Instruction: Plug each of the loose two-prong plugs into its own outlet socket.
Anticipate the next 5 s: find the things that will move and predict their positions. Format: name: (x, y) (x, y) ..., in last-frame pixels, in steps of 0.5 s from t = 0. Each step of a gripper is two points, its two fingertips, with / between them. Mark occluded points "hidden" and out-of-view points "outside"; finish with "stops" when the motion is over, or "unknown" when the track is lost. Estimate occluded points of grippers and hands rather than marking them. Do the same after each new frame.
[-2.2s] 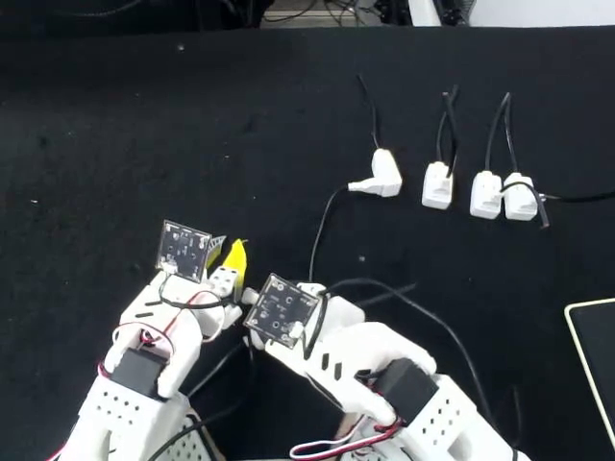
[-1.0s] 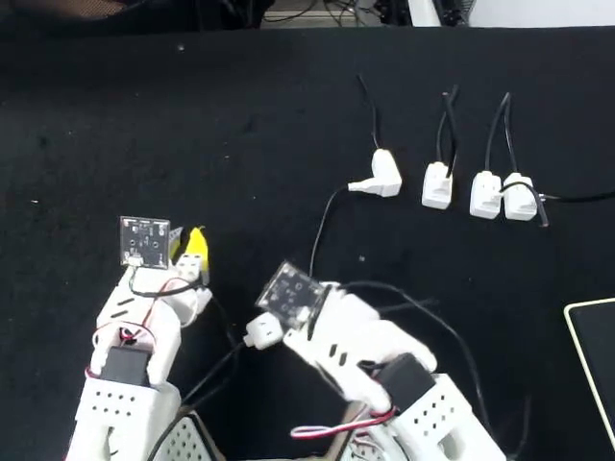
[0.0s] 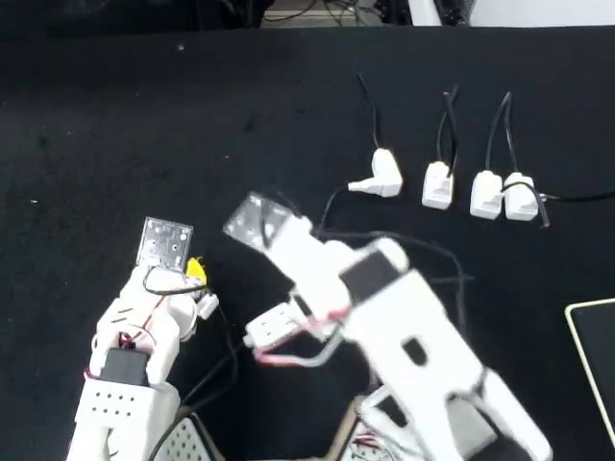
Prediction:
white outlet socket with black cord: (272, 327) (272, 327) (272, 327) (272, 327) (272, 327) (272, 327) (273, 327) (274, 325) (264, 317) (263, 315) hidden
left gripper: (184, 257)/(193, 258) (160, 255)/(169, 255) (154, 255)/(163, 255) (154, 253)/(163, 253) (154, 253)/(163, 253) (154, 253)/(163, 253) (154, 253)/(163, 253) (154, 253)/(163, 253) (138, 247)/(147, 246) (81, 255)/(91, 251) (73, 258)/(83, 253)
right gripper: (287, 297)/(307, 280) (286, 310)/(309, 296) (284, 315)/(306, 303) (280, 318)/(302, 308) (280, 317)/(300, 307) (280, 315)/(299, 306) (281, 313)/(298, 305) (281, 311)/(296, 303) (275, 309)/(291, 298) (283, 311)/(286, 294) (297, 319)/(292, 302)

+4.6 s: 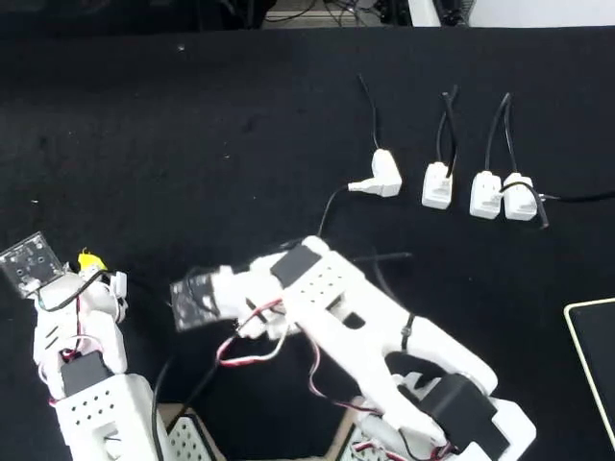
white outlet socket with black cord: (263, 316) hidden hidden (336, 161) (343, 165) (346, 169) (343, 173) (344, 179) stops
white plug with black cord: hidden hidden hidden (323, 178) (332, 181) (335, 183) (325, 187) (321, 193) stops
white plug with black cord: (365, 186) (365, 186) hidden hidden hidden hidden hidden hidden hidden hidden (381, 187)
left gripper: (73, 258)/(83, 253) (73, 258)/(83, 253) (75, 258)/(85, 252) (78, 258)/(88, 251) (79, 257)/(89, 251) (79, 257)/(89, 251) (79, 257)/(89, 251) (79, 257)/(89, 251) (91, 258)/(102, 253) (112, 260)/(123, 256) (133, 262)/(144, 259)
right gripper: (286, 311)/(285, 294) (300, 321)/(293, 304) (310, 262)/(313, 250) (320, 202)/(332, 196) (332, 181)/(348, 177) (335, 182)/(352, 180) (330, 182)/(351, 180) (327, 175)/(354, 172) (340, 188)/(371, 184) (365, 217)/(398, 214) (391, 246)/(425, 244)

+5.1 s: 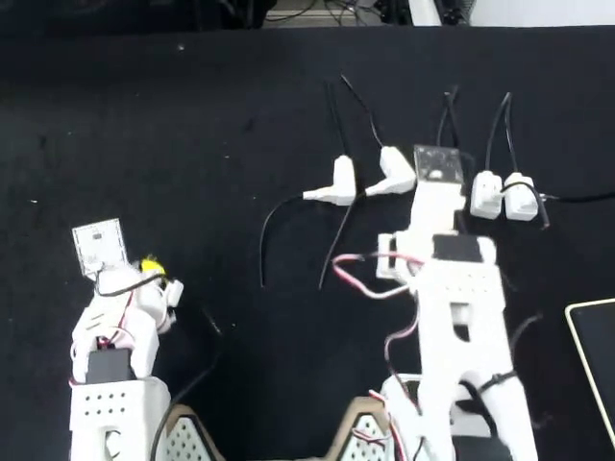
black tablet with pale rim: (596, 360) (596, 360) (596, 360) (596, 360) (596, 360) (596, 360) (596, 360) (602, 359) (609, 357) hidden hidden
left gripper: (137, 262)/(148, 259) (142, 269)/(152, 267) (144, 274)/(154, 271) (144, 274)/(154, 271) (136, 262)/(147, 259) (146, 279)/(157, 278) (162, 304)/(173, 304) (165, 309)/(176, 309) stops
right gripper: (396, 252)/(430, 250) (392, 280)/(424, 281) (394, 305)/(421, 307) (400, 322)/(419, 323) (401, 326)/(419, 327) (405, 326)/(421, 327) (409, 326)/(423, 328) stops

